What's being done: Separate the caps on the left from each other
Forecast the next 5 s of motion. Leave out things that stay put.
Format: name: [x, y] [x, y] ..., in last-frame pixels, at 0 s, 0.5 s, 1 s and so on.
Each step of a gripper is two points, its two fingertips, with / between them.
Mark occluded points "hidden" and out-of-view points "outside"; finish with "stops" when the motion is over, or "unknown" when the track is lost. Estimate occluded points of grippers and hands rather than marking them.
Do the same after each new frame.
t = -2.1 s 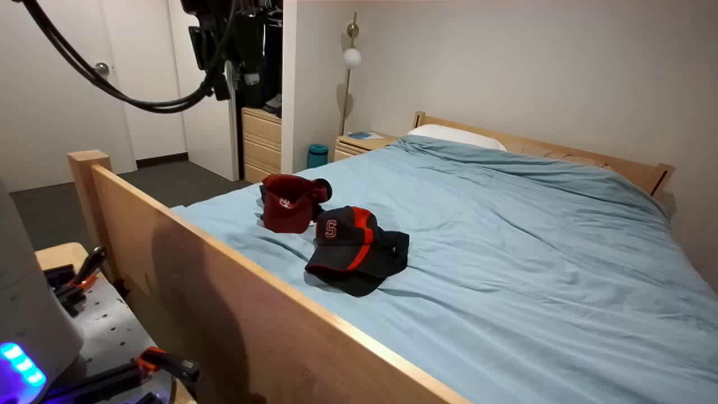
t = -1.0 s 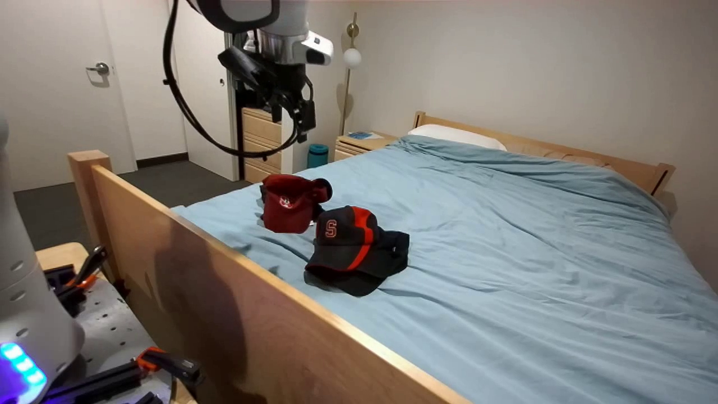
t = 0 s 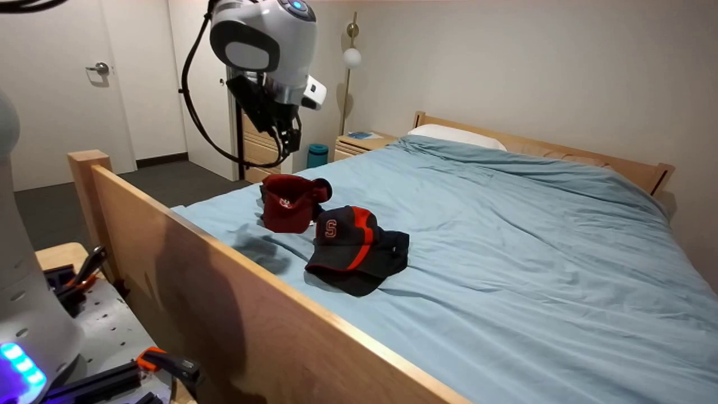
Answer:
red baseball cap: [293, 202] [293, 202] [293, 202] [293, 201] [293, 201] [293, 200] [294, 200] [338, 189] [388, 180] [380, 188] [393, 241]
gripper: [284, 155]/[268, 132] [282, 182]/[269, 162] [296, 185]/[283, 169] [293, 182]/[281, 165] [288, 189]/[286, 173] [286, 191]/[290, 183] [291, 182]/[291, 181] [336, 167]/[336, 167] [383, 143]/[384, 143] [382, 160]/[382, 160] [395, 210]/[396, 210]

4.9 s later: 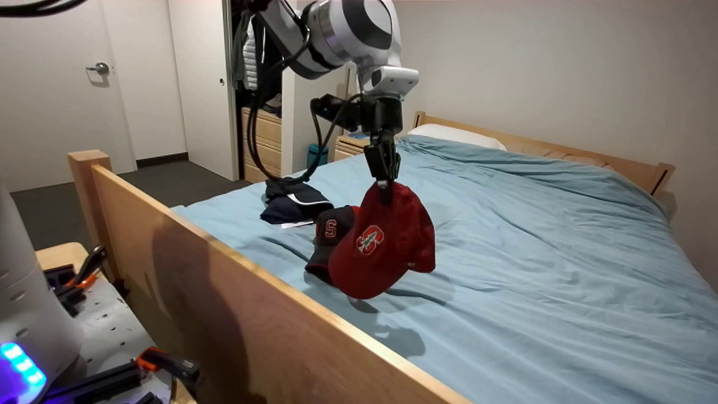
red baseball cap: [383, 239] [420, 247] [420, 247] [414, 256] [409, 264] stops
gripper: [388, 203]/[389, 203] [420, 207]/[421, 208] [423, 211]/[423, 211] [417, 222]/[417, 222] [412, 202]/[411, 202] [388, 150]/[388, 145] [330, 138]/[332, 129] [323, 150]/[328, 140] [317, 175]/[324, 163] [308, 194]/[318, 182] [315, 207]/[321, 191]

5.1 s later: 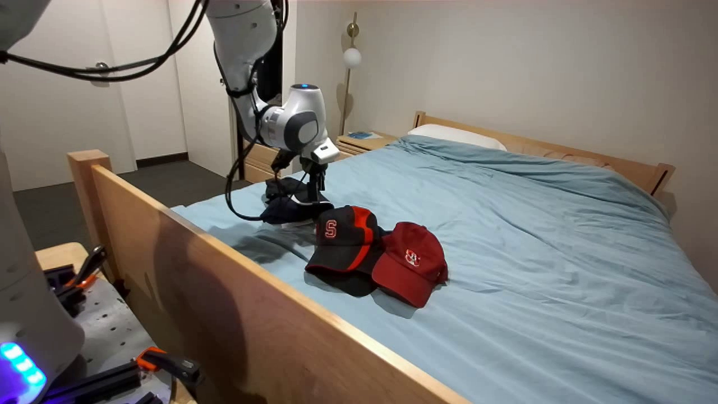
black cap with white trim: [297, 196] [296, 196] [311, 186] [327, 176] [311, 175] [258, 194] [252, 206] [266, 213] stops
gripper: [316, 207]/[322, 191] [318, 208]/[319, 194] [323, 186]/[323, 182] [342, 154]/[343, 153] [324, 151]/[325, 150] [272, 178]/[273, 177] [260, 193]/[272, 187] [262, 181]/[282, 169] [266, 165]/[278, 152] [298, 137]/[302, 124] [300, 130]/[294, 118]

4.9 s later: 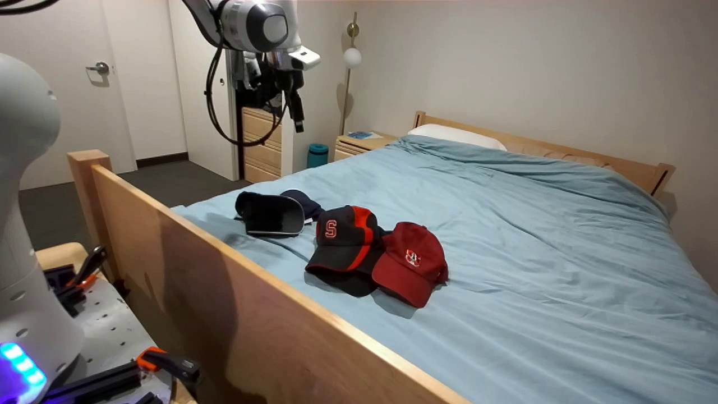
gripper: [300, 131]/[295, 119] [302, 132]/[293, 122] [293, 146]/[284, 142] [287, 151]/[283, 148] [293, 175]/[291, 169] [299, 183]/[290, 175] [285, 191]/[279, 183] [282, 200]/[276, 193] [275, 213]/[270, 207] [276, 207]/[275, 205] [287, 199]/[286, 198]

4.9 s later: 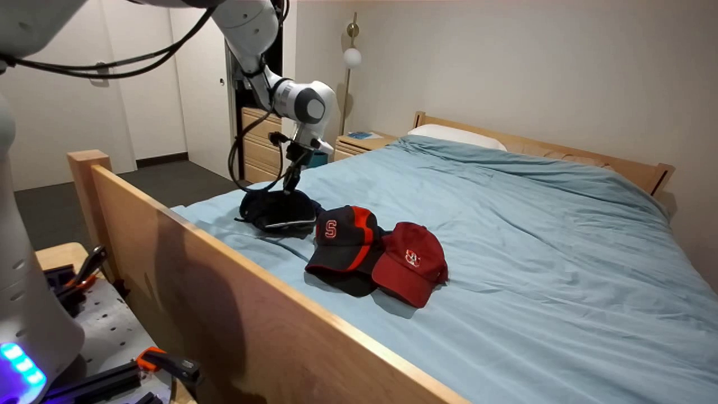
black cap with white trim: [277, 212] [302, 180] [330, 149] [335, 150] [361, 153] [385, 157] [372, 166] [358, 176] [347, 192] [342, 197] [341, 201]
gripper: [283, 201]/[283, 201] [310, 159]/[310, 159] [335, 132]/[335, 132] [340, 132]/[340, 132] [386, 123]/[386, 123] [386, 135]/[386, 134] [372, 145]/[373, 144] [362, 154]/[362, 153] [340, 186]/[341, 185] [333, 193]/[333, 193] [333, 164]/[337, 157]

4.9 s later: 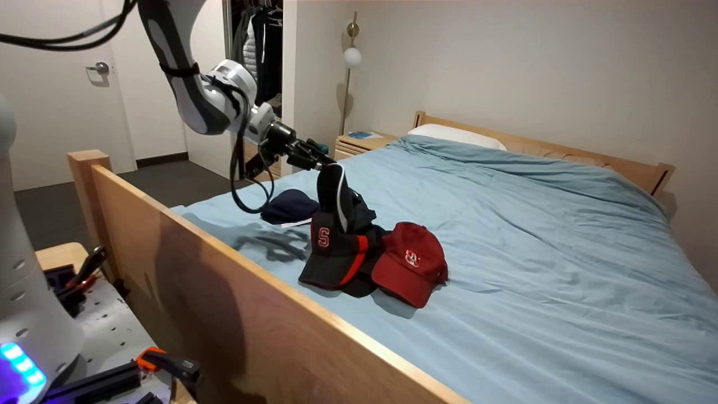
gripper: [331, 171]/[335, 166] [313, 167]/[324, 154] [310, 138]/[327, 122] [343, 124]/[366, 106] [340, 123]/[370, 106] [326, 128]/[367, 118] [338, 121]/[380, 114] [360, 154]/[395, 156] [340, 172]/[368, 177] [320, 170]/[348, 175] [294, 182]/[324, 188]

